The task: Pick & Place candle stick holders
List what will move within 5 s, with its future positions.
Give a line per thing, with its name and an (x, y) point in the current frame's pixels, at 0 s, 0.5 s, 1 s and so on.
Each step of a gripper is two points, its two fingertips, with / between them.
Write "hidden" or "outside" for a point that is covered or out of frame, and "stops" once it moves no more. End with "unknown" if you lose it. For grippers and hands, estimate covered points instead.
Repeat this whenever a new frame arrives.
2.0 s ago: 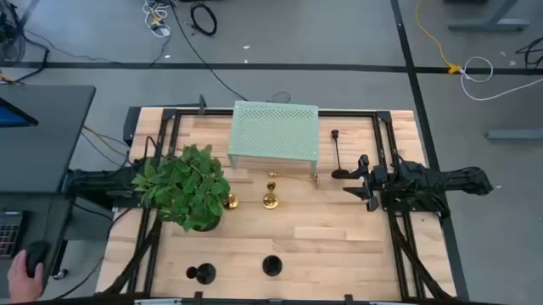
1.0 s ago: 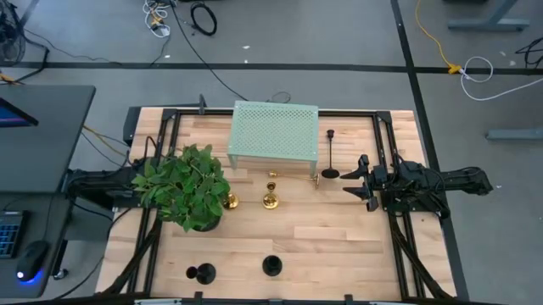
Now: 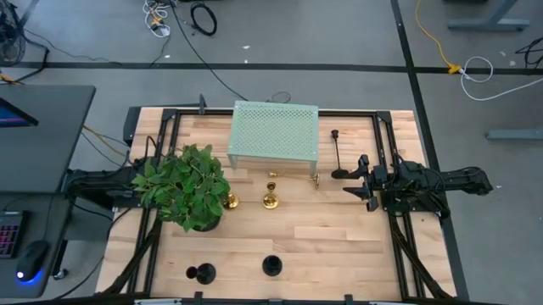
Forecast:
robot's left gripper: (214, 165)/(215, 176) (219, 176)/(218, 186) (220, 184)/(218, 195) (221, 184)/(219, 195) (224, 187)/(221, 197) (226, 189)/(223, 199) (228, 190)/(225, 199) stops

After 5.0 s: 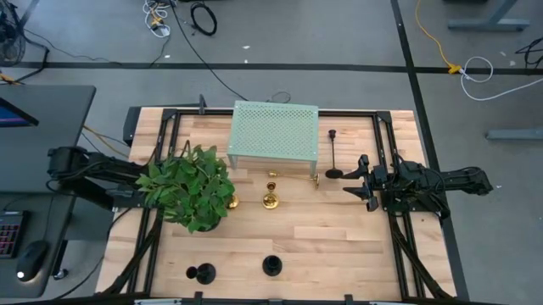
gold candlestick holder: (228, 193) (228, 193) (228, 193) (228, 193) (227, 193) (227, 192) (226, 188) (221, 178) (224, 165) (222, 145) (224, 119)
robot's left gripper: (231, 188)/(228, 198) (231, 190)/(229, 196) (230, 192)/(229, 194) (230, 193)/(229, 194) (230, 192)/(229, 194) (230, 192)/(230, 193) (228, 187)/(228, 188) (226, 175)/(226, 177) (226, 160)/(225, 162) (223, 137)/(223, 139) (226, 111)/(227, 113)

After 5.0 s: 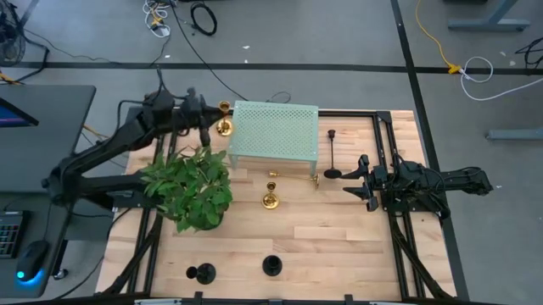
gold candlestick holder: (224, 119) (236, 109) (248, 100) (253, 95) (249, 97) stops
robot's left gripper: (226, 111)/(227, 113) (237, 99)/(237, 100) (252, 90)/(253, 91) (253, 84)/(253, 85) (249, 88)/(249, 90) (249, 88)/(249, 89) (251, 89)/(251, 90) (252, 89)/(252, 91) (250, 92)/(251, 96) (248, 89)/(249, 95) (244, 84)/(246, 90)

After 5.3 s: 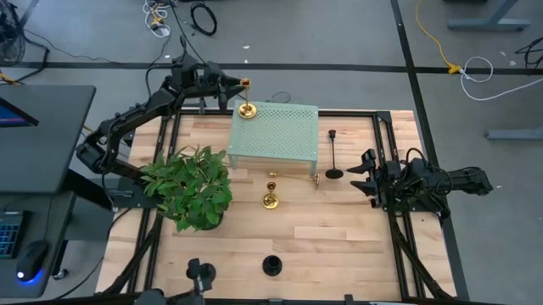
green potted plant: (190, 189) (190, 189) (190, 189) (190, 189) (190, 189) (184, 192) (178, 193) (176, 190) stops
robot's left gripper: (243, 83)/(245, 89) (241, 83)/(244, 88) (241, 85)/(243, 91) (232, 87)/(235, 93) (223, 114)/(225, 120) (201, 146)/(201, 151) (172, 146)/(172, 151) (162, 141)/(164, 146) (138, 162)/(139, 167) (139, 194)/(138, 200) (143, 206)/(141, 213)

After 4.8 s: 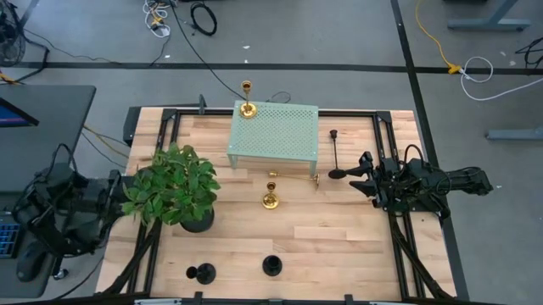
robot's left gripper: (142, 204)/(140, 211) (145, 205)/(143, 212) (140, 200)/(139, 206) (130, 185)/(129, 191) (145, 184)/(143, 190) (144, 206)/(142, 208) (136, 216)/(135, 216) (127, 212)/(126, 213) (122, 211)/(121, 212) (129, 217)/(128, 217) (128, 220)/(127, 221)
robot's right gripper: (348, 182)/(345, 172) (348, 182)/(345, 173) (349, 182)/(345, 172) (347, 170)/(345, 162) (347, 169)/(346, 161) (347, 169)/(346, 162) (347, 169)/(346, 162) (349, 161)/(348, 155) (350, 154)/(350, 149) (348, 155)/(348, 150) (346, 156)/(346, 152)

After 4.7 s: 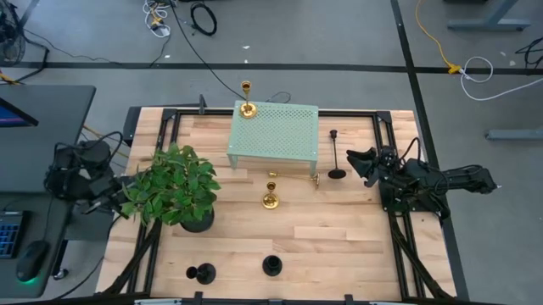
robot's left gripper: (129, 219)/(128, 220) (112, 217)/(112, 217) (104, 203)/(103, 204) (114, 211)/(113, 211) (116, 221)/(116, 222) (125, 212)/(125, 212) (138, 210)/(137, 210) (150, 220)/(150, 220) (151, 226)/(151, 227) (160, 236)/(160, 236) (163, 244)/(163, 244)

